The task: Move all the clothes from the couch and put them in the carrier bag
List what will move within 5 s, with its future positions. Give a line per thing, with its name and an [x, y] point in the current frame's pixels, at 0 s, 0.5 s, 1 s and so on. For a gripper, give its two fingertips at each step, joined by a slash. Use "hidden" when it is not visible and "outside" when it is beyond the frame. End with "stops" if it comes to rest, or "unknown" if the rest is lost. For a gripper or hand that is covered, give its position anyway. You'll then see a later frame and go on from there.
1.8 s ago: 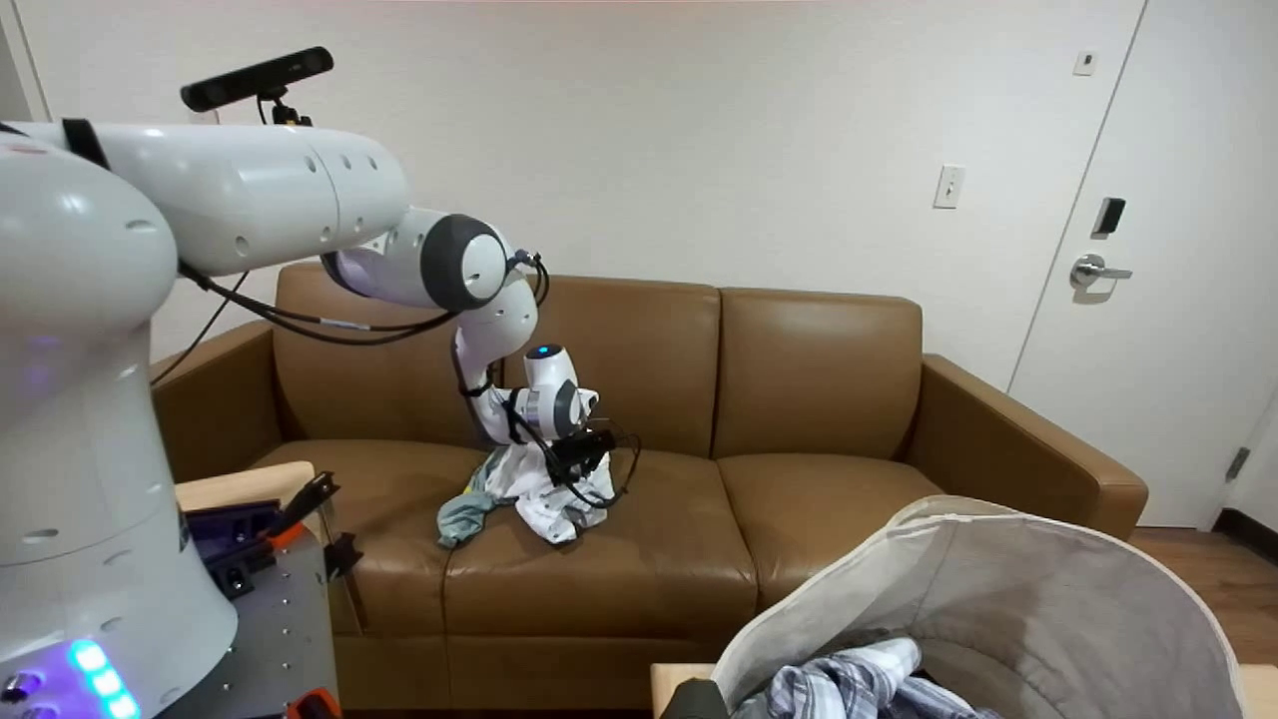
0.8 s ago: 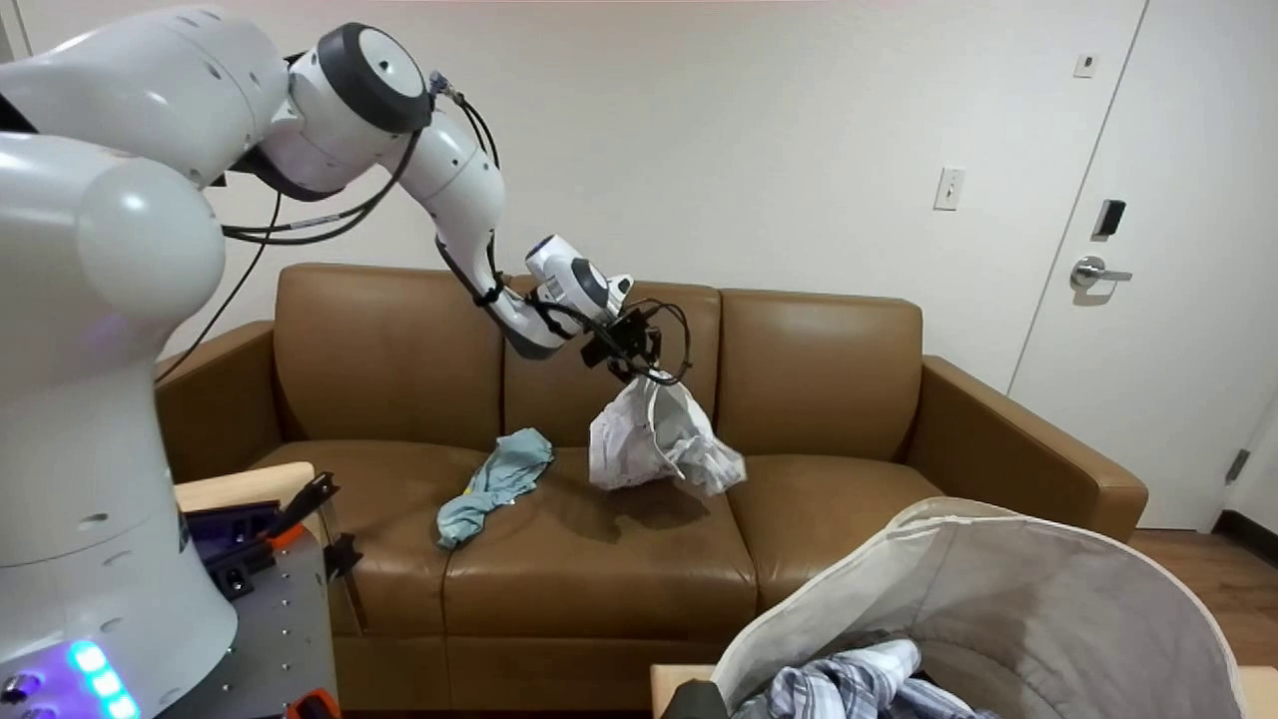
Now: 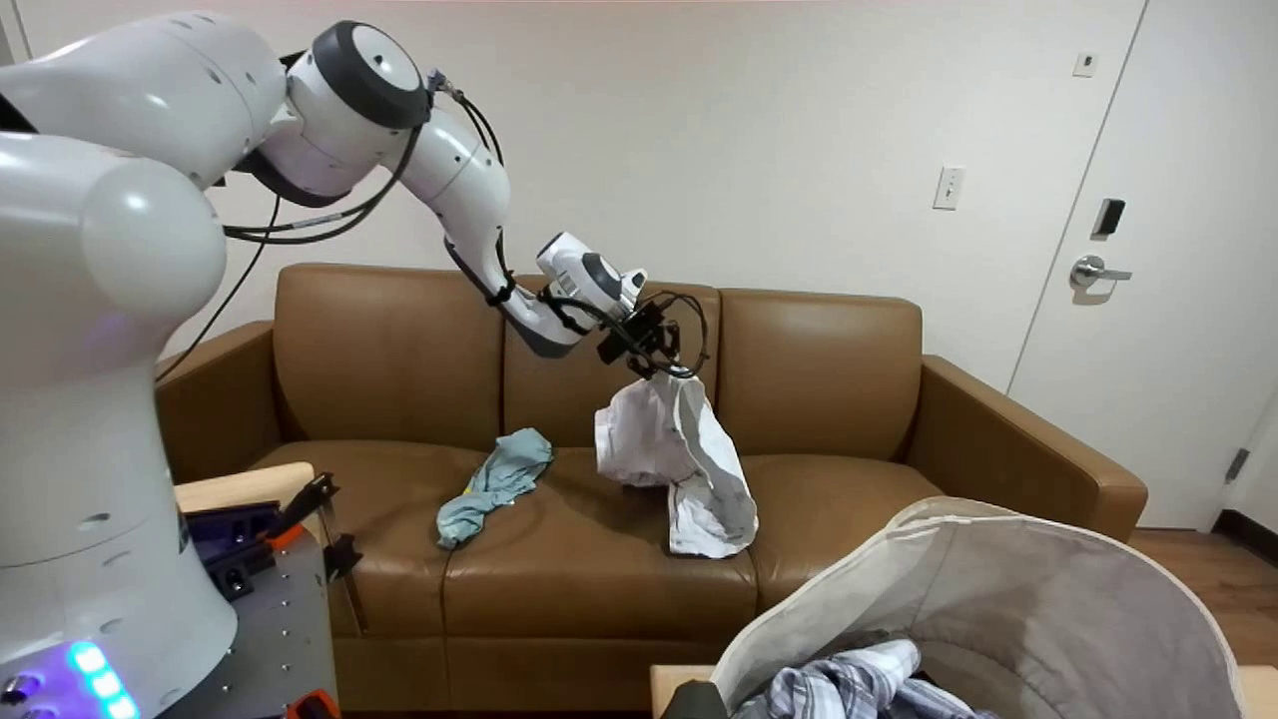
white shorts: [679, 459] [716, 364] [729, 360] [720, 328] [793, 268] [807, 247] [818, 238] [811, 298] [803, 359] [792, 416] [820, 445]
gripper: [682, 368]/[680, 369] [748, 246]/[746, 249] [747, 242]/[745, 245] [768, 197]/[767, 200] [819, 82]/[818, 86] [830, 78]/[828, 82] [912, 0]/[910, 5] outside [936, 123]/[933, 125] [930, 141]/[927, 143] [954, 251]/[952, 251]

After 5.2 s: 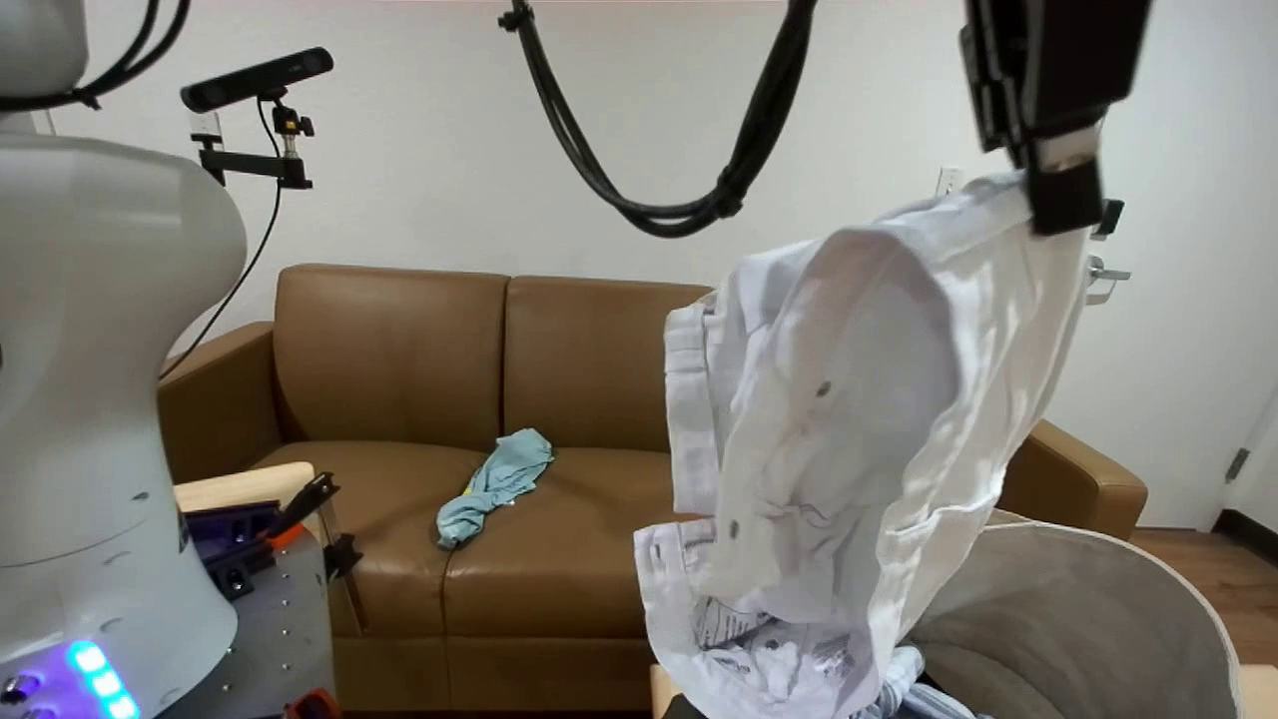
white shorts: [849, 449] [1036, 468] [928, 552] [823, 615] [823, 623] [822, 651] [814, 646] [809, 651] [819, 651] [837, 670] [839, 668]
gripper: [1071, 227]/[1068, 226] outside [1131, 419]/[1128, 415] [905, 509]/[905, 505] [902, 517]/[903, 513] [927, 613]/[929, 607] [881, 594]/[883, 588] [853, 618]/[856, 612] [889, 621]/[891, 616] outside outside

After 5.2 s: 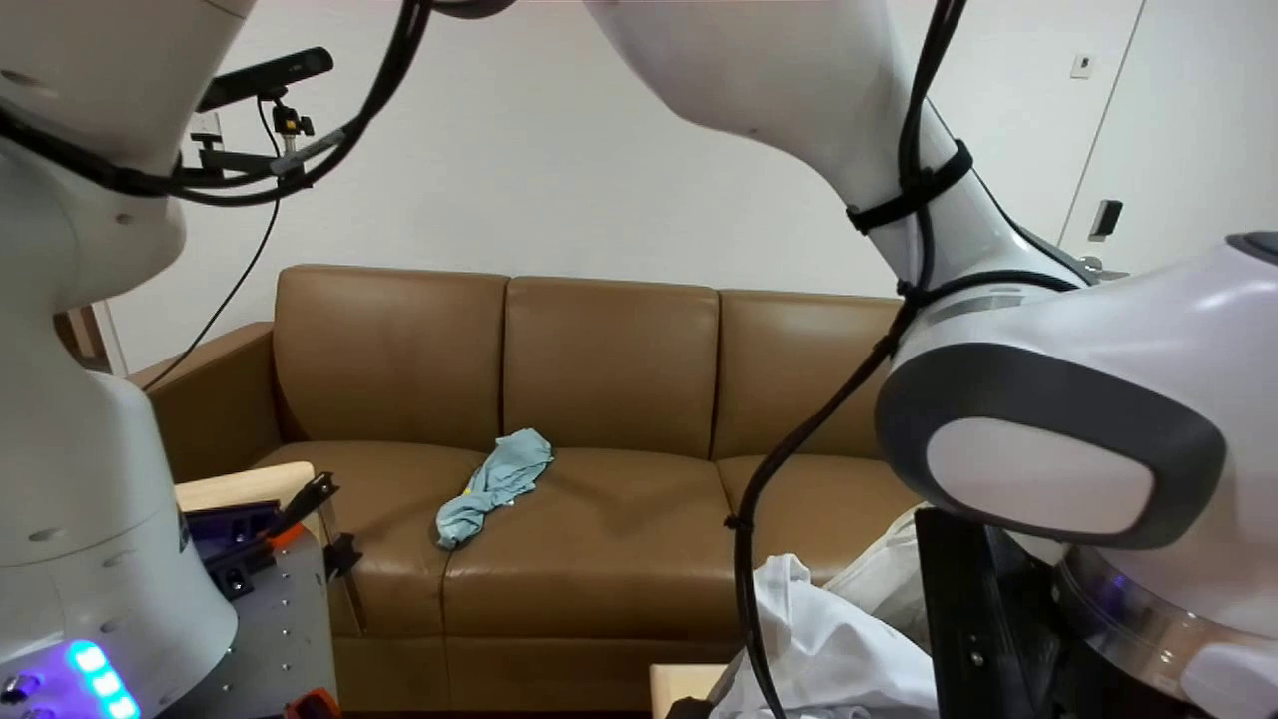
gripper: outside [904, 695]/[903, 690] outside outside outside [1004, 696]/[965, 643] [970, 415]/[905, 364] [790, 408]/[748, 367] [820, 406]/[770, 368] [720, 372]/[677, 347] [677, 386]/[636, 364]

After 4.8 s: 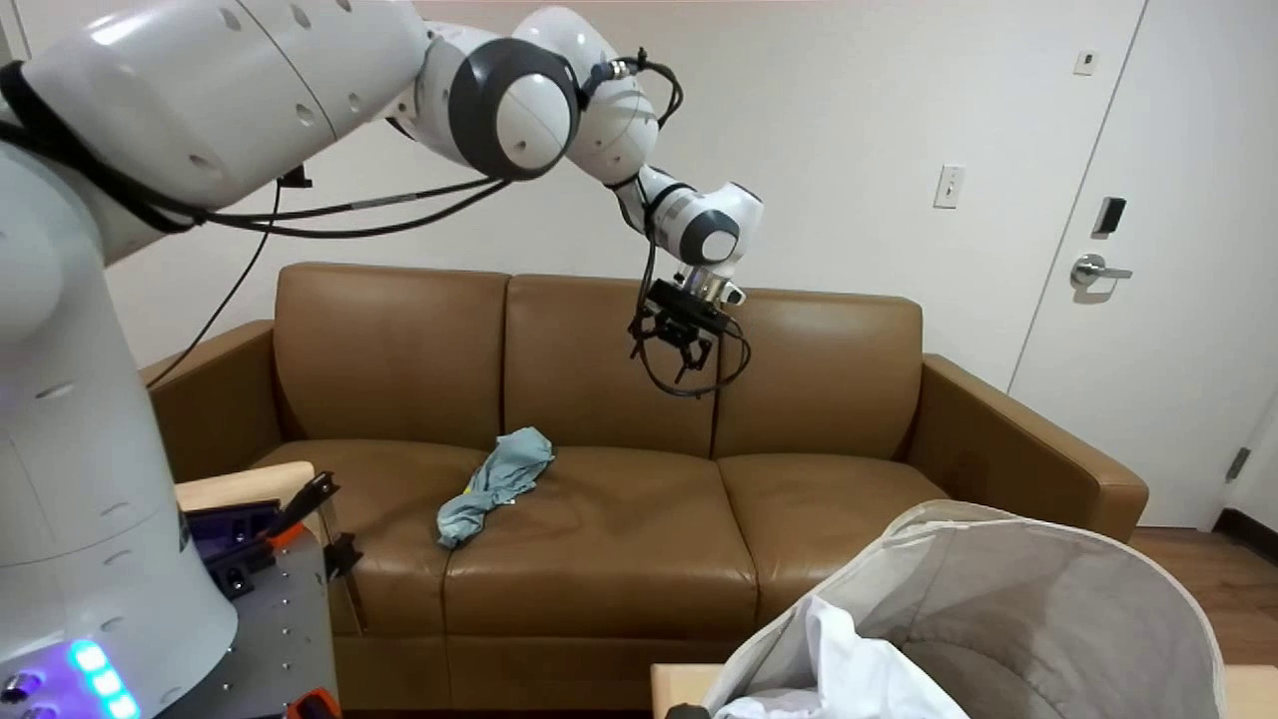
gripper: [675, 383]/[634, 361] [681, 385]/[641, 362] [640, 394]/[599, 374] [582, 389]/[540, 374] [585, 388]/[544, 374] [555, 392]/[516, 387] [502, 454]/[462, 457] [506, 459]/[465, 462] [487, 506]/[444, 506] [481, 521]/[448, 523] [441, 517]/[428, 516]

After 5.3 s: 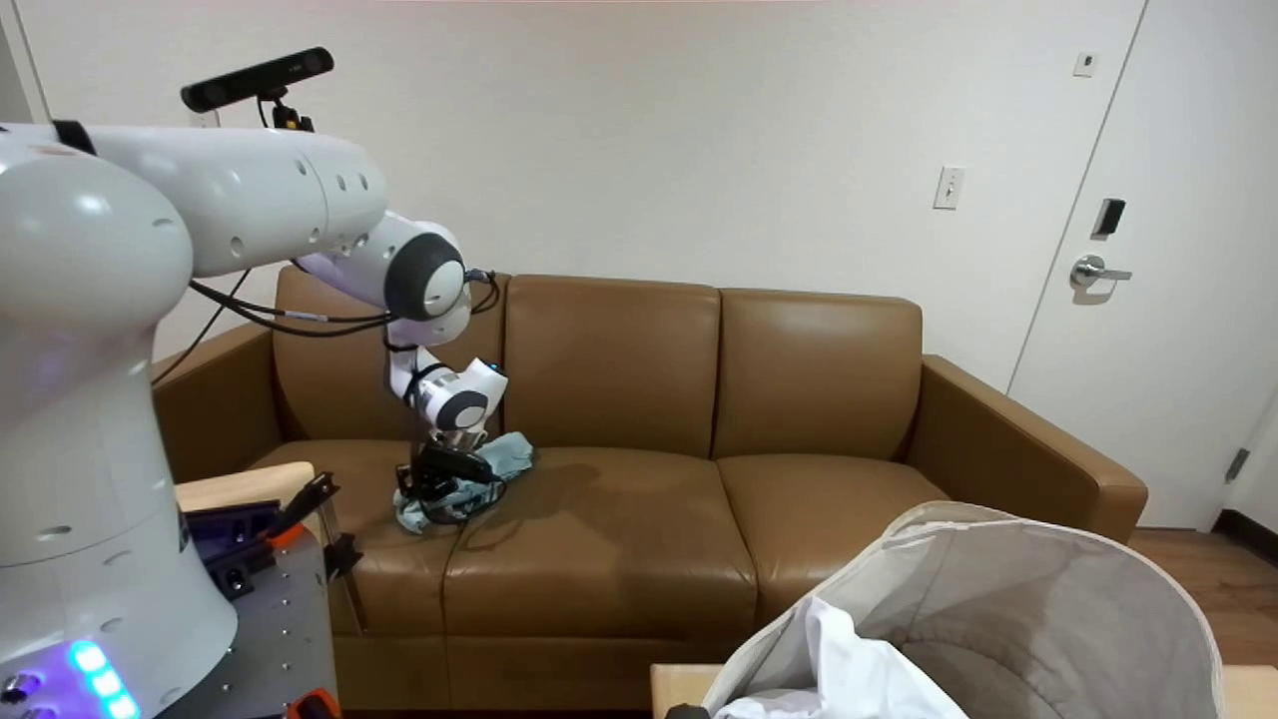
light teal shirt: [467, 483] [483, 477] [493, 473] [502, 473] [555, 468] [596, 461] [618, 452] [680, 384] [652, 371] [764, 259] [728, 220]
gripper: [411, 512]/[406, 511] [459, 514]/[455, 512] [517, 465]/[512, 463] [528, 462]/[523, 460] [607, 400]/[602, 399] [612, 368]/[606, 368] [643, 325]/[637, 324] [662, 229]/[656, 230] [681, 218]/[675, 220] [748, 28]/[743, 35] outside

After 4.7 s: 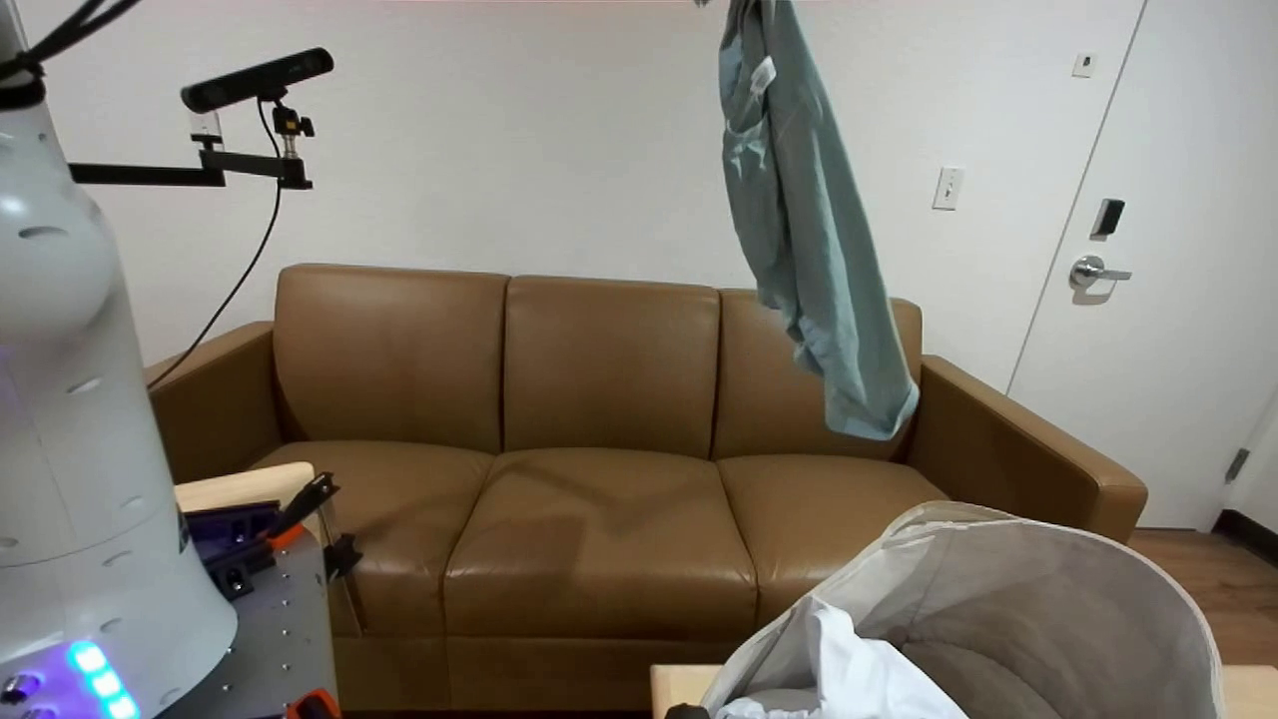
light teal shirt: [809, 216] [687, 222] [744, 216] [663, 332] [676, 310] [872, 372] [919, 415] [979, 473] [1038, 531] [1034, 586] [903, 636]
gripper: outside outside outside outside outside outside outside outside [1132, 248]/[1118, 245] [1091, 651]/[1082, 625] outside/[805, 706]

